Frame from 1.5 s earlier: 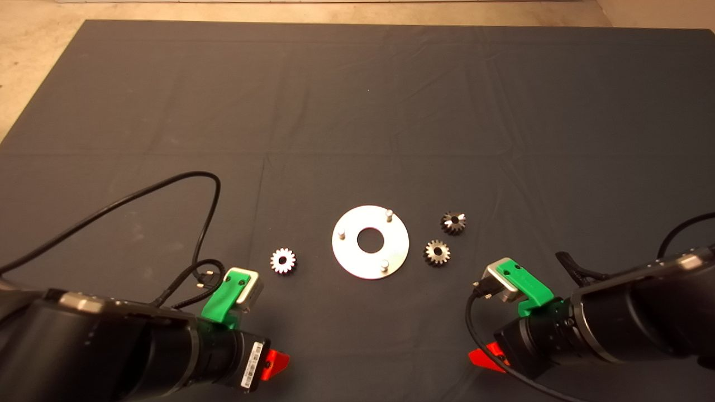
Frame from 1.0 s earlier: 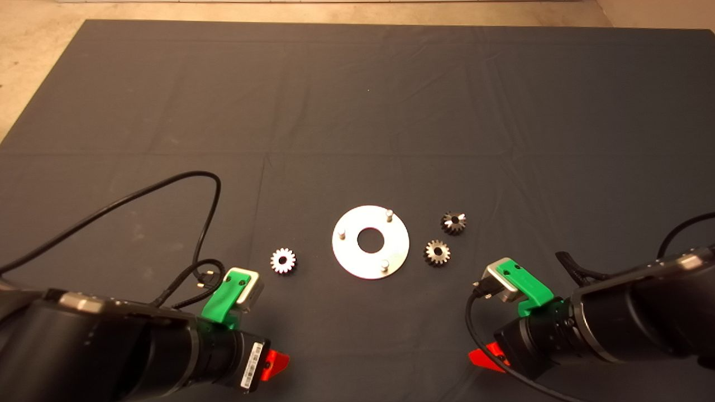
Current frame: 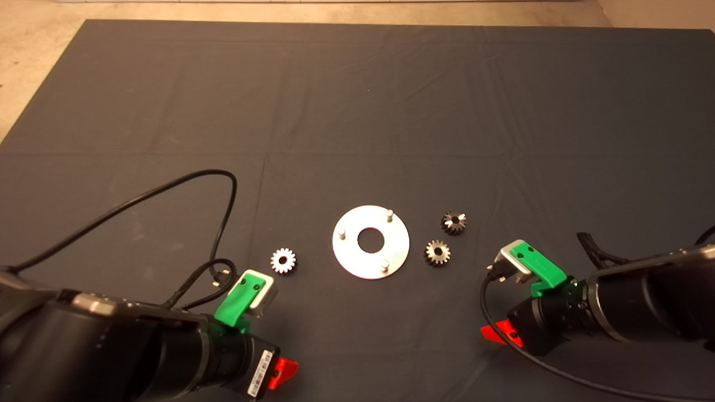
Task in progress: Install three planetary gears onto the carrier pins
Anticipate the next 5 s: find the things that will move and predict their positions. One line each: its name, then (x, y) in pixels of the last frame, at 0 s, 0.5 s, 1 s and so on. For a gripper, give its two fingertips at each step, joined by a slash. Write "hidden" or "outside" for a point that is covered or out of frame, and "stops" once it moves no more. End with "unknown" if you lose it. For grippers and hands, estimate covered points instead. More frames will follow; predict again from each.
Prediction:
robot's left gripper: (246, 344)/(293, 364) (262, 342)/(309, 365) (264, 341)/(310, 365) (266, 338)/(312, 362) stops
robot's right gripper: (485, 332)/(521, 309) (473, 307)/(508, 285) (434, 285)/(468, 261) (427, 275)/(460, 250) (426, 281)/(458, 258) (427, 278)/(458, 255) (429, 272)/(460, 249) (428, 270)/(459, 248) (420, 265)/(451, 242) (418, 264)/(445, 244) (419, 263)/(443, 245)

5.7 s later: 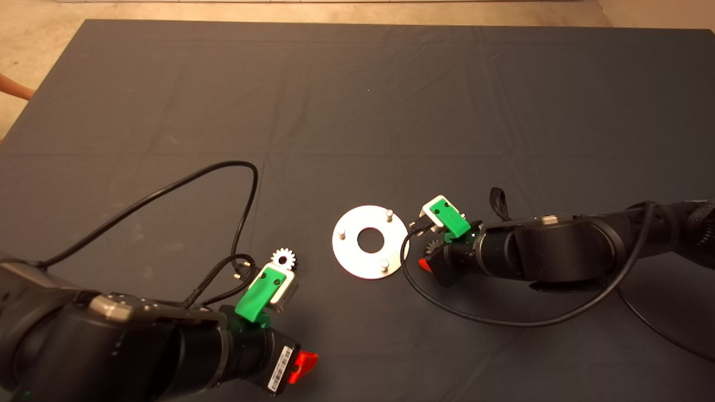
steel gear: (437, 252) (436, 252) (435, 252) (435, 252) (433, 254) (423, 264) (410, 273) (387, 264) (381, 253) stops
robot's left gripper: (268, 332)/(314, 356) (268, 328)/(314, 352) (267, 328)/(312, 351) (265, 328)/(311, 350) (265, 327)/(311, 349) (265, 318)/(311, 341) (265, 315)/(310, 339) stops
robot's right gripper: (421, 262)/(442, 247) (425, 261)/(442, 249) (426, 260)/(442, 249) (427, 259)/(441, 249) (426, 260)/(439, 251) (420, 277)/(434, 267) (402, 286)/(415, 274) (379, 273)/(392, 262) (374, 264)/(387, 253) stops

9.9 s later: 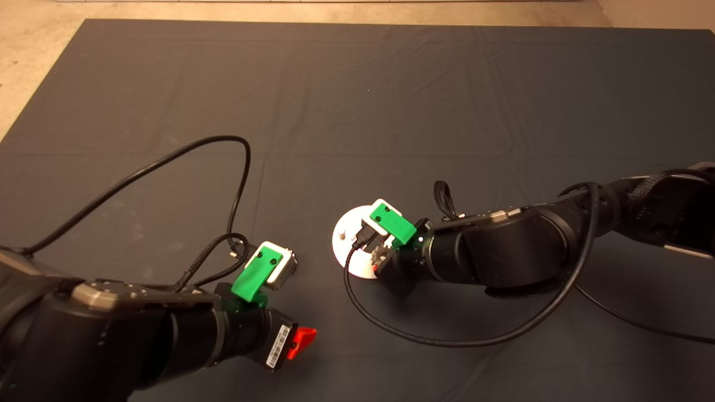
robot's right gripper: (376, 268)/(387, 255) (376, 268)/(388, 254) (376, 270)/(388, 256) (376, 272)/(387, 259) (376, 272)/(387, 258) (376, 271)/(386, 257) (379, 270)/(389, 256) (381, 270)/(391, 256) (390, 270)/(400, 256) stops

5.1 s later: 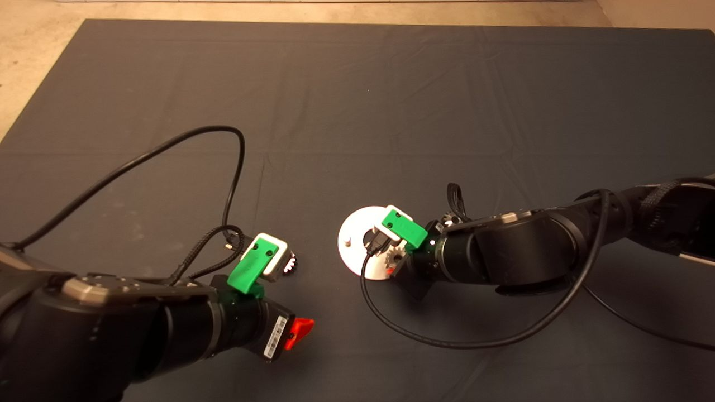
robot's right gripper: (390, 271)/(401, 256) (387, 273)/(401, 255) (385, 275)/(402, 253) (379, 275)/(401, 248) (426, 235)/(453, 212) (463, 225)/(493, 205) (472, 237)/(504, 217) (465, 239)/(496, 223) (450, 234)/(479, 219) (440, 229)/(469, 215) (432, 236)/(461, 223)

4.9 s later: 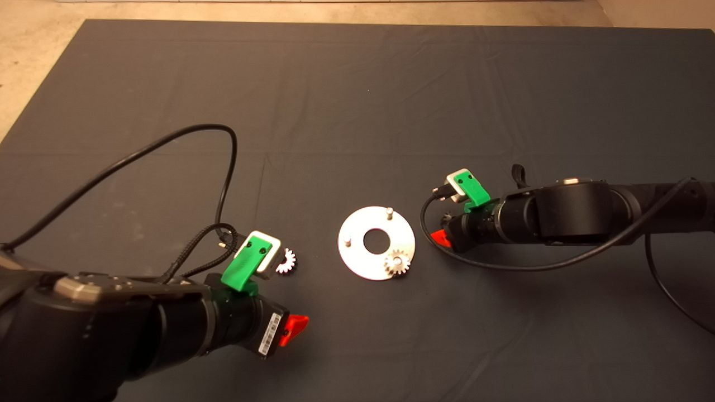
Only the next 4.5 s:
dark steel gear: (451, 223) (451, 223) (451, 223) (451, 223) (451, 225) (451, 226) (442, 221) (427, 212) (403, 203) (398, 203)
robot's right gripper: (432, 236)/(461, 223) (435, 234)/(463, 221) (438, 232)/(462, 221) (443, 230)/(461, 222) (444, 229)/(459, 223) (446, 229)/(460, 222) (452, 234)/(466, 226) (439, 216)/(454, 207) (399, 211)/(413, 202) (391, 213)/(405, 204)

